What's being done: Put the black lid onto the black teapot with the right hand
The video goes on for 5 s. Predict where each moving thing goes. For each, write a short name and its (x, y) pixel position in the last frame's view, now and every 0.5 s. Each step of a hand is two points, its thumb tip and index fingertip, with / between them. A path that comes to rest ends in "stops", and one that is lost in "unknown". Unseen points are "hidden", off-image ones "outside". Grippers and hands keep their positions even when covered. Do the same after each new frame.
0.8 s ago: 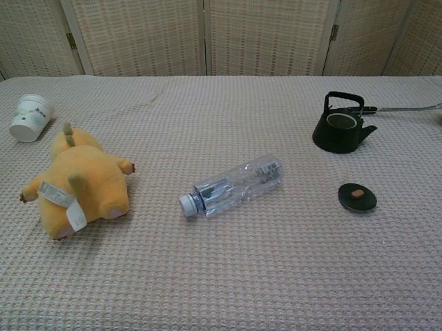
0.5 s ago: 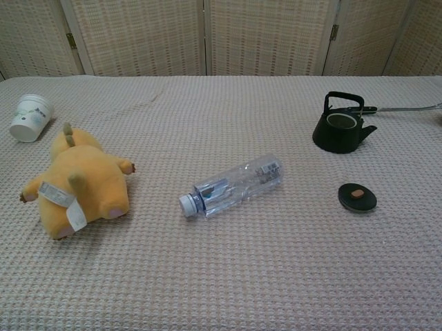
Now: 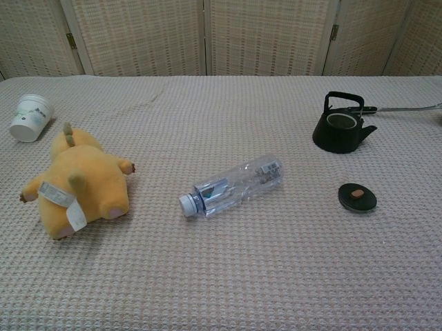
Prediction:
black teapot lid: (357, 198) (357, 198) (357, 198) (357, 198) (357, 198) (359, 200) (364, 158) (368, 114) (360, 110) (348, 112) (343, 116)
right robot hand: outside outside (404, 215)/(364, 176) (377, 218)/(341, 183) (370, 217)/(341, 188) (365, 216)/(343, 191) (368, 172)/(350, 150) (370, 127)/(357, 107) (360, 121)/(351, 102) (350, 121)/(338, 102) (351, 119)/(330, 98)

